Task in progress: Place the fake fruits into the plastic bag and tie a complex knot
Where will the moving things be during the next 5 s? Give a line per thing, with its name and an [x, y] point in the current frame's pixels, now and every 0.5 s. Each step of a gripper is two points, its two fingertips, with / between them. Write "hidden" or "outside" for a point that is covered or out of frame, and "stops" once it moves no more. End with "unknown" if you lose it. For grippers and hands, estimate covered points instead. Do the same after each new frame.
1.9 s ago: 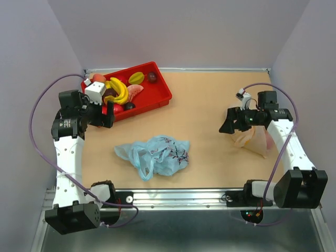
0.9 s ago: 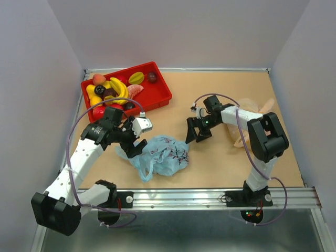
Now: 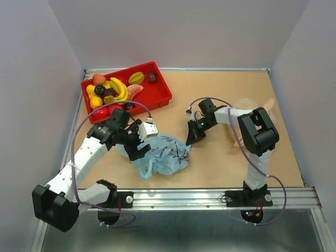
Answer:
light blue plastic bag: [157, 155] [168, 150] [174, 137] [180, 128] [185, 129] [183, 131] [189, 127] [187, 123] [190, 123] [191, 121] [190, 116]
robot's left gripper: [139, 140]/[144, 156] [140, 147]/[140, 147] [151, 138]/[151, 138] [172, 113]/[172, 113] [181, 104]/[181, 104] [181, 104]/[181, 104] [182, 104]/[182, 104] [171, 95]/[171, 95] [163, 96]/[163, 96] [142, 70]/[154, 78] [111, 84]/[122, 94]
robot's right gripper: [186, 145]/[186, 145] [201, 128]/[201, 128] [203, 101]/[214, 102] [212, 111]/[223, 109] [197, 131]/[207, 129] [205, 121]/[217, 118] [196, 129]/[207, 126] [203, 135]/[203, 135] [208, 128]/[208, 128] [205, 120]/[205, 120] [205, 114]/[205, 114]

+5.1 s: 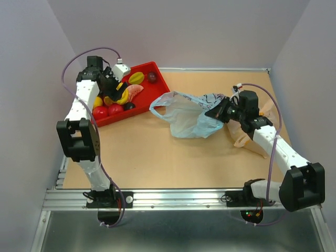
yellow banana bunch: [118, 92] [117, 93] [121, 93] [130, 93] [132, 93] [131, 93] [130, 93] [133, 93] [135, 86] [159, 106] [172, 119]
robot's left gripper: [111, 88]/[121, 98] [121, 93]/[129, 104] [122, 99]/[125, 103] [124, 91]/[126, 95] [113, 79]/[121, 90] [109, 84]/[122, 87] [112, 92]/[121, 92] [116, 94]/[119, 94] [119, 88]/[121, 88] [141, 90]/[143, 92] [167, 110]/[168, 112]
robot's right gripper: [205, 113]/[205, 113] [205, 115]/[205, 115] [204, 115]/[204, 115] [204, 116]/[204, 116] [203, 117]/[203, 117] [203, 117]/[203, 117] [203, 117]/[203, 117] [203, 117]/[203, 117] [203, 117]/[203, 117] [199, 116]/[199, 116] [196, 111]/[196, 111]

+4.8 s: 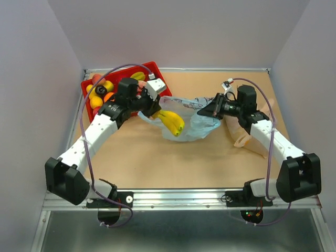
yellow banana bunch: [171, 122] [175, 114] [180, 112] [183, 119] [185, 121] stops
dark maroon fruit: hidden hidden [128, 94] hidden hidden [128, 95] [128, 95] [130, 95] [133, 95] stops
robot's left gripper: [160, 106]/[161, 108] [163, 107]/[165, 108] [172, 103]/[174, 103] [165, 103]/[180, 108] [129, 83]/[143, 89] [123, 88]/[137, 92] [123, 96]/[135, 99] [117, 84]/[131, 87] [125, 92]/[138, 95] [128, 96]/[140, 99] [132, 95]/[141, 98]
robot's right gripper: [197, 112]/[197, 112] [196, 113]/[196, 113] [188, 118]/[188, 118] [189, 117]/[189, 117] [190, 121]/[190, 121] stops

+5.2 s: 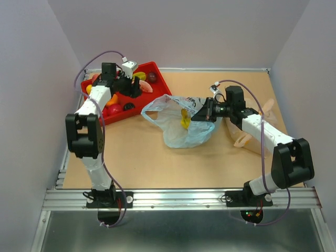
light blue plastic bag: [184, 120] [185, 118] [192, 119] [193, 120] [188, 121] [188, 121] [188, 121] [188, 121] [187, 121] [187, 120] [192, 120]
dark maroon fruit: [135, 92] [170, 105] [185, 110] [194, 128] stops
red apple: [116, 110] hidden [116, 110] [116, 110] [116, 110] [116, 109] [117, 108] [115, 107] [116, 99] [169, 108] [192, 109]
orange fruit: [111, 99] [111, 99] [111, 99] [111, 99] hidden [112, 98] [115, 96] [120, 96] [122, 95] hidden [122, 95]
robot's left gripper: [133, 89]/[142, 94] [166, 103]/[172, 111] [189, 111]/[194, 117] [187, 113]/[196, 119] [134, 88]/[144, 98] [106, 98]/[117, 106] [111, 100]/[120, 108] [112, 105]/[120, 112] [113, 95]/[121, 101] [166, 100]/[169, 112] [188, 102]/[196, 108]
robot's right gripper: [191, 119]/[191, 119] [190, 110]/[190, 110] [190, 110]/[190, 110] [199, 114]/[199, 114] [201, 121]/[201, 121] [201, 121]/[201, 121] [201, 121]/[201, 121] [200, 122]/[200, 122] [200, 120]/[200, 120] [200, 115]/[200, 115] [200, 112]/[200, 112]

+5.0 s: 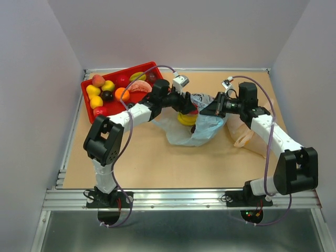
light blue plastic bag: [192, 120] [193, 118] [188, 117] [188, 117] [188, 117] [188, 117] [188, 118] [194, 118] [194, 115] [190, 113] [190, 113]
orange fruit: [122, 95] [122, 95] [122, 95] [122, 95] [122, 94] [124, 92] [162, 84] [192, 106] [190, 106] [188, 108] [188, 108]
robot's left gripper: [188, 102]/[196, 108] [185, 100]/[196, 108] [116, 71]/[132, 77] [113, 93]/[125, 93] [115, 94]/[126, 93] [119, 97]/[128, 96] [149, 82]/[157, 89] [185, 113]/[192, 116] [187, 93]/[199, 96] [144, 77]/[157, 84] [120, 72]/[134, 78]

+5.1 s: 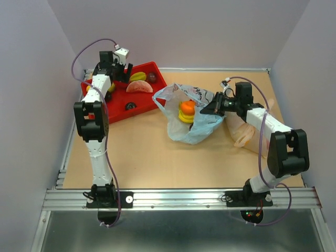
red apple: [122, 81] [122, 81] [121, 81] [122, 79] [149, 92] [185, 108] [194, 103] stops
black round fruit: [131, 106] [131, 106] [131, 106] [131, 106] [131, 106] hidden [131, 106] hidden [129, 106] [127, 106] [125, 100]
robot's left gripper: [116, 73]/[130, 78] [117, 76]/[131, 80] [116, 81]/[128, 83] [120, 82]/[131, 83] [139, 80]/[148, 87] [184, 103]/[191, 109] [191, 90]/[202, 95] [160, 87]/[170, 96] [124, 98]/[138, 100] [122, 109]/[134, 109] [125, 91]/[135, 91]

